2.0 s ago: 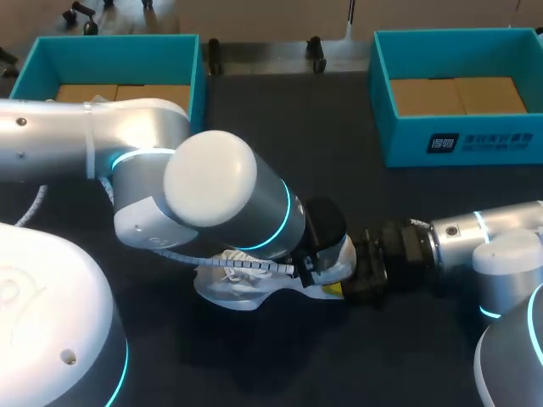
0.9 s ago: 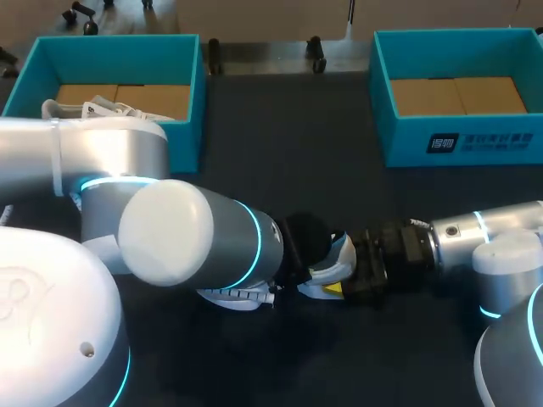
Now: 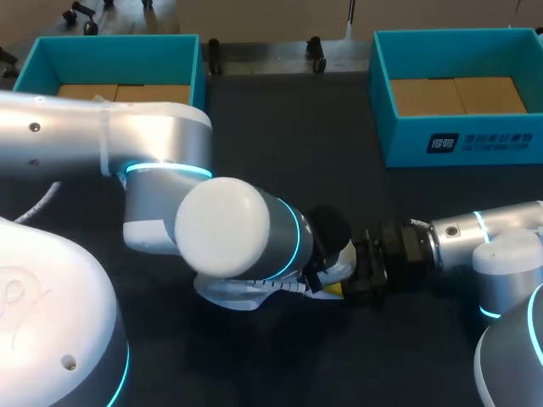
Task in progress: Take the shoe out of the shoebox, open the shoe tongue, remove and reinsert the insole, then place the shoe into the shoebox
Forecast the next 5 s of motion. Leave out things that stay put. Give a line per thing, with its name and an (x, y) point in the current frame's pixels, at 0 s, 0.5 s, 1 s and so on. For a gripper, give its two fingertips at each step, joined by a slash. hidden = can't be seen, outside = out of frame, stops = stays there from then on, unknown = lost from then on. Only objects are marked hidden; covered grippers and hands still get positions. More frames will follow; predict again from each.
robot's left gripper: (312, 244)/(319, 259) (312, 241)/(321, 260) (320, 245)/(321, 247) (331, 239)/(332, 241) (327, 235)/(340, 262) (317, 231)/(338, 276) (314, 225)/(336, 268) (316, 230)/(335, 261) (313, 235)/(331, 263) stops

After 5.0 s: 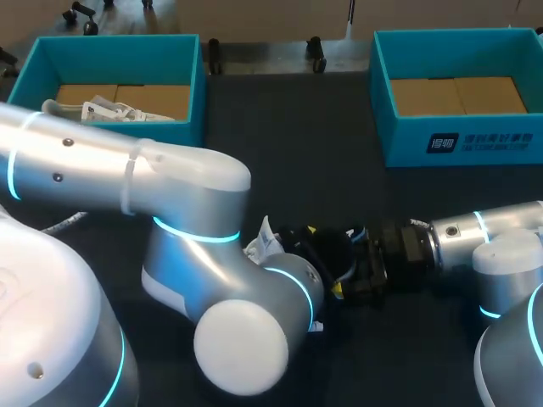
blue and black insole: (294, 259) (293, 257) (292, 255) (294, 252) (321, 240) (357, 225) (366, 200) (366, 184) (366, 179) (381, 163) (371, 149)
robot's left gripper: (312, 234)/(331, 260) (314, 242)/(327, 259) (316, 243)/(325, 254) (325, 241)/(327, 243) (349, 228)/(351, 230) (382, 211)/(384, 213) (398, 187)/(399, 189) (389, 167)/(391, 169) (393, 163)/(395, 165) (408, 135)/(410, 136) (393, 123)/(394, 124)

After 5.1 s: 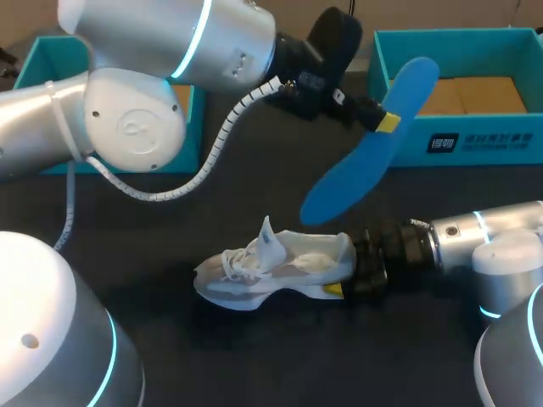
blue and black insole: (369, 146) (367, 119) (341, 95) (329, 83) (312, 80) (294, 77) stops
robot's left gripper: (395, 121)/(397, 122) (388, 86)/(389, 87) (353, 73)/(354, 74) (339, 47)/(339, 47) (301, 36)/(301, 37) (304, 30)/(304, 29) stops
robot's right gripper: (322, 287)/(318, 254) (322, 287)/(318, 254) (322, 287)/(318, 254) (322, 287)/(318, 254) (322, 287)/(318, 254) (322, 287)/(318, 254) (324, 289)/(321, 251) (337, 282)/(333, 245) (344, 266)/(345, 232) (346, 253)/(348, 219) (348, 256)/(348, 219)

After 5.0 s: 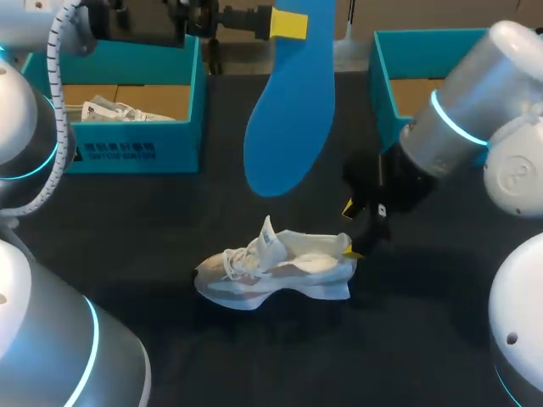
white sneaker: (277, 270) (277, 270) (277, 270) (277, 270) (277, 270) (277, 269) (278, 267) (271, 258) (266, 252) stops
robot's right gripper: (348, 256)/(348, 219) (341, 257)/(342, 221) (332, 247)/(332, 211) (320, 238)/(319, 203) (313, 248)/(312, 215) (308, 254)/(308, 223) (307, 248)/(307, 241) (303, 239)/(304, 238) (304, 247)/(305, 246) (302, 242)/(303, 241) (304, 252)/(306, 252)

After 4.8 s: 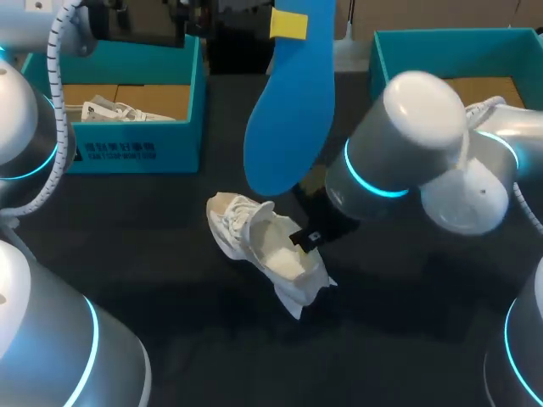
white sneaker: (269, 250) (268, 247) (274, 241) (269, 253) (275, 260) stops
robot's right gripper: (303, 250)/(305, 249) (300, 251)/(302, 251) (299, 257)/(301, 257) (292, 269)/(294, 270) (297, 279)/(299, 279) (297, 281)/(303, 282) (282, 269)/(319, 275) (301, 255)/(341, 264) (308, 230)/(343, 244) (327, 194)/(349, 213) (334, 180)/(350, 206)

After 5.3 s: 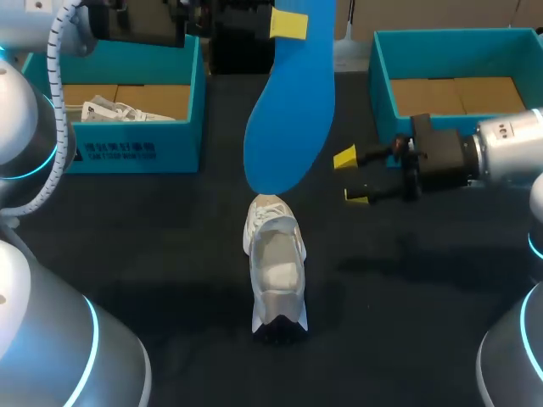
blue and black insole: (292, 74) (292, 74) (291, 67) (290, 43) (302, 44) (305, 48) (308, 69) (302, 93) (294, 110) (286, 127) (286, 124)
robot's left gripper: (306, 27)/(306, 27) (306, 27)/(306, 27) (306, 27)/(306, 27) (295, 2)/(296, 4) (307, 18)/(307, 21) (313, 41)/(313, 44) (316, 60)/(316, 64) (304, 96)/(304, 99) (299, 100)/(298, 103) (283, 127)/(283, 130) (284, 129)/(283, 131)
robot's right gripper: (334, 166)/(345, 194) (329, 148)/(334, 179) stops

